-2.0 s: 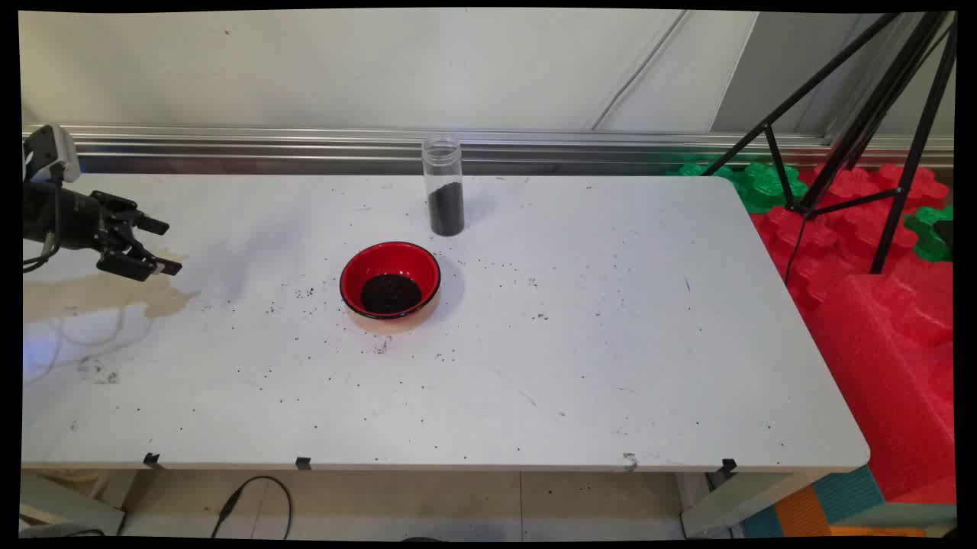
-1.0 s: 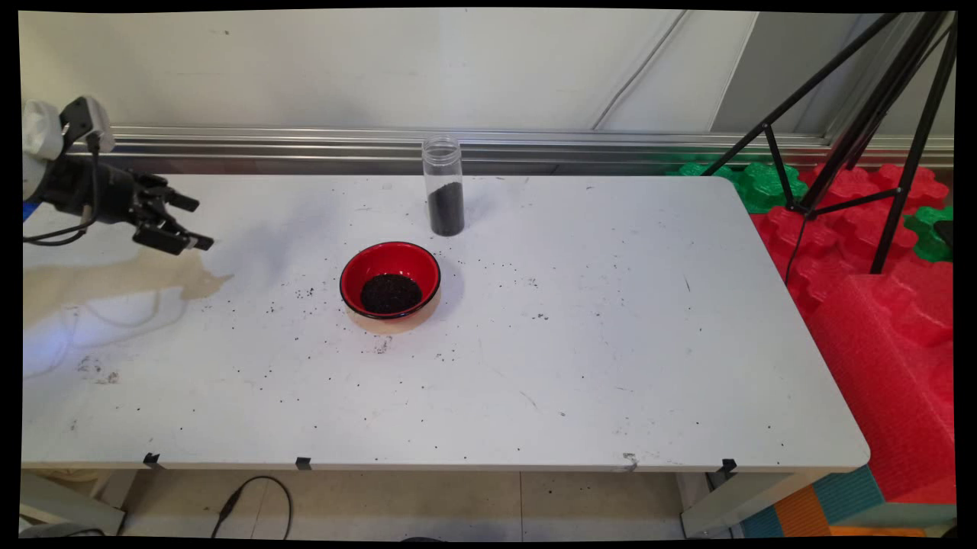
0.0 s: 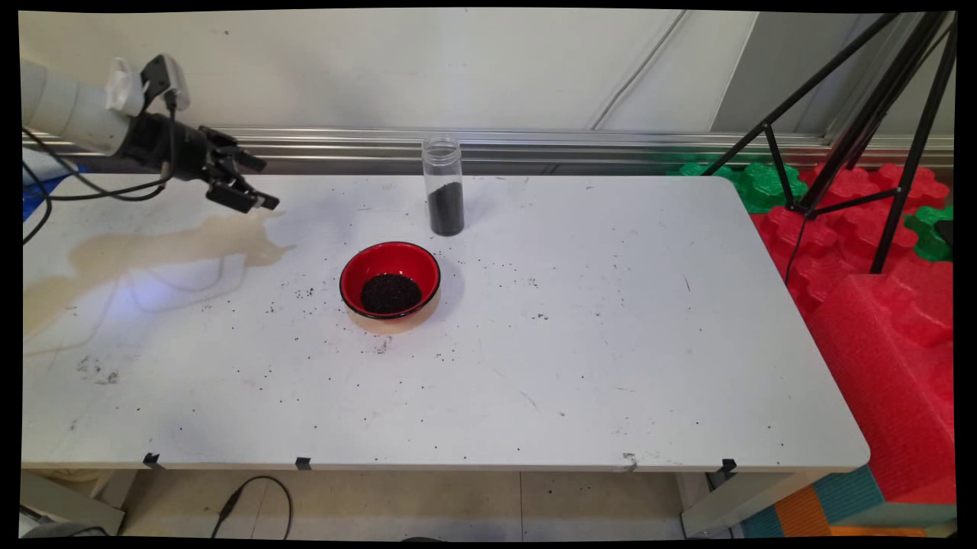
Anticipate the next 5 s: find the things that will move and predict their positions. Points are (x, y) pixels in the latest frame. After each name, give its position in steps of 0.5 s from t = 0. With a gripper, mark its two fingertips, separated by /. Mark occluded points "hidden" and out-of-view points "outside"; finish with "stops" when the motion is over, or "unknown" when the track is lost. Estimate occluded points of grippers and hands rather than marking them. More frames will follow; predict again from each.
black two-finger gripper: (266, 165)/(278, 204) (297, 155)/(307, 193) (328, 153)/(336, 191) (355, 157)/(359, 193) (381, 158)/(382, 195) (405, 160)/(402, 195) (427, 162)/(424, 197) (440, 164)/(437, 199) (449, 164)/(446, 199) (454, 166)/(451, 200) (456, 168)/(453, 197)

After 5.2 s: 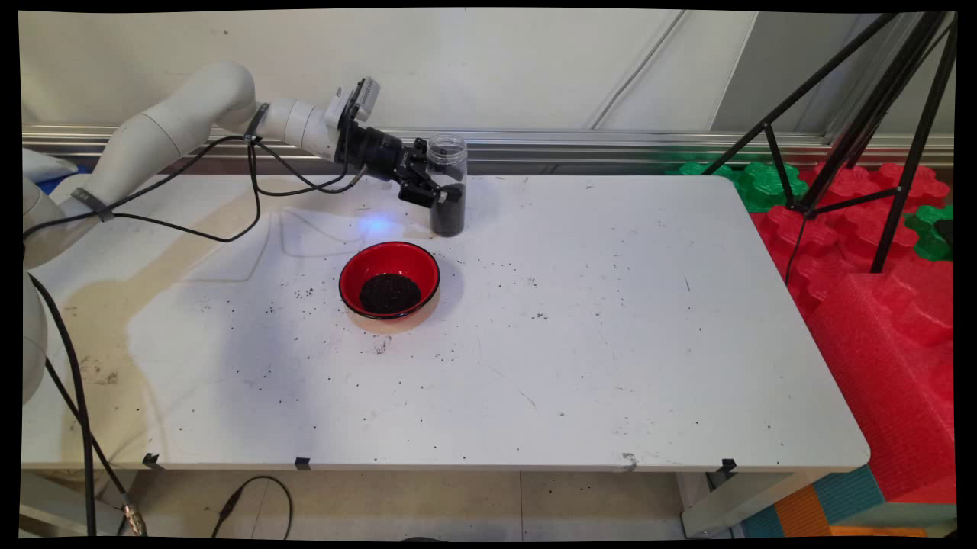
clear jar of black grains: (447, 188) (445, 179) (441, 170) (431, 164) (421, 168) (412, 173) (410, 180) (408, 188) (405, 194) stops
black two-finger gripper: (456, 169)/(453, 195) (453, 159)/(453, 187) (449, 149)/(452, 179) (437, 144)/(442, 176) (430, 149)/(433, 184) (423, 156)/(424, 193) (423, 164)/(422, 200) (424, 171)/(419, 207) (424, 178)/(416, 212) (422, 181)/(411, 212) (418, 186)/(408, 210)

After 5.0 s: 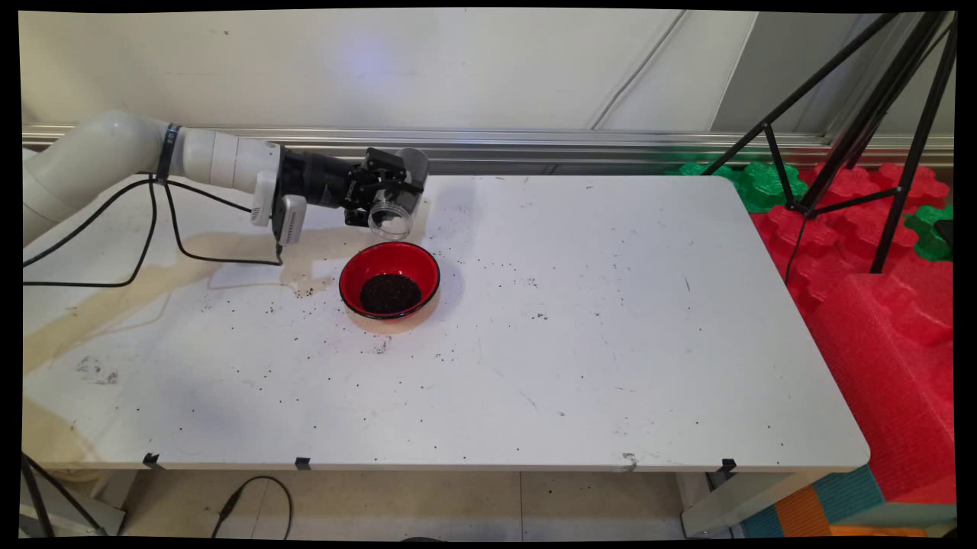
black two-finger gripper: (418, 186)/(408, 210) (418, 189)/(406, 205) (417, 191)/(406, 200) (417, 191)/(406, 195) (417, 191)/(406, 192) (417, 190)/(408, 189) stops

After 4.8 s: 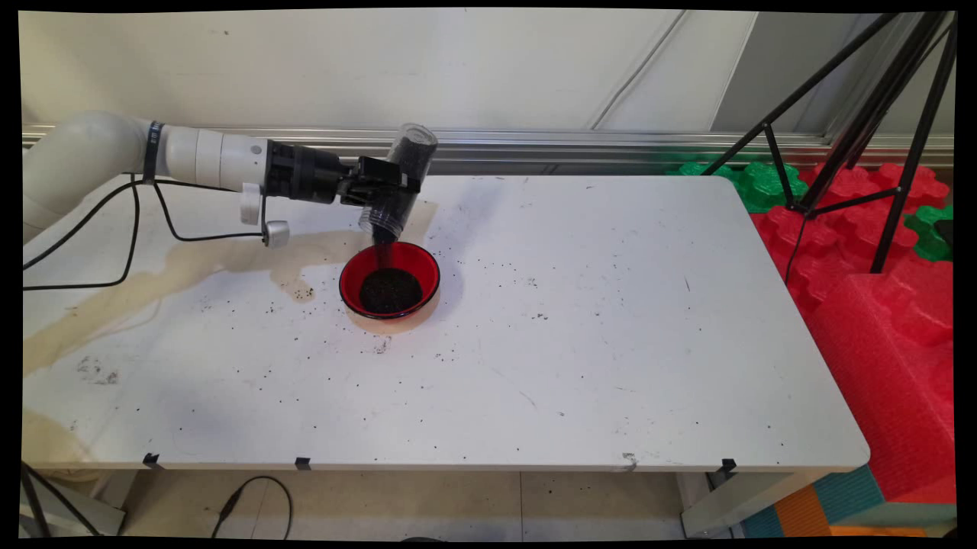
black two-finger gripper: (420, 189)/(409, 183) (421, 189)/(411, 183) (422, 190)/(412, 184) (424, 191)/(413, 185) (424, 190)/(413, 185) (423, 190)/(413, 186) (422, 188)/(411, 188) (418, 184)/(407, 194) (415, 180)/(403, 200) (410, 173)/(398, 202) (405, 165)/(397, 200)

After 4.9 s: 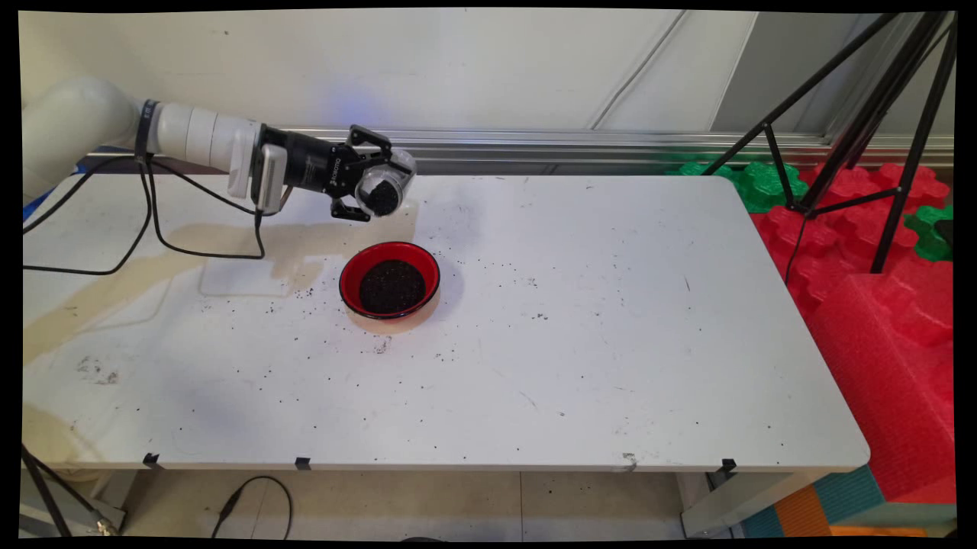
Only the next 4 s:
clear jar of black grains: (386, 181) (386, 176) (388, 167) (392, 157) (403, 154) (415, 153) (429, 158) (438, 167) (444, 177)
black two-finger gripper: (406, 168)/(397, 201) (404, 159)/(398, 196) (404, 149)/(403, 187) (402, 141)/(408, 174) (411, 139)/(419, 166) (426, 140)/(433, 160) (439, 146)/(447, 163) (450, 155)/(456, 172) (456, 164)/(463, 181)

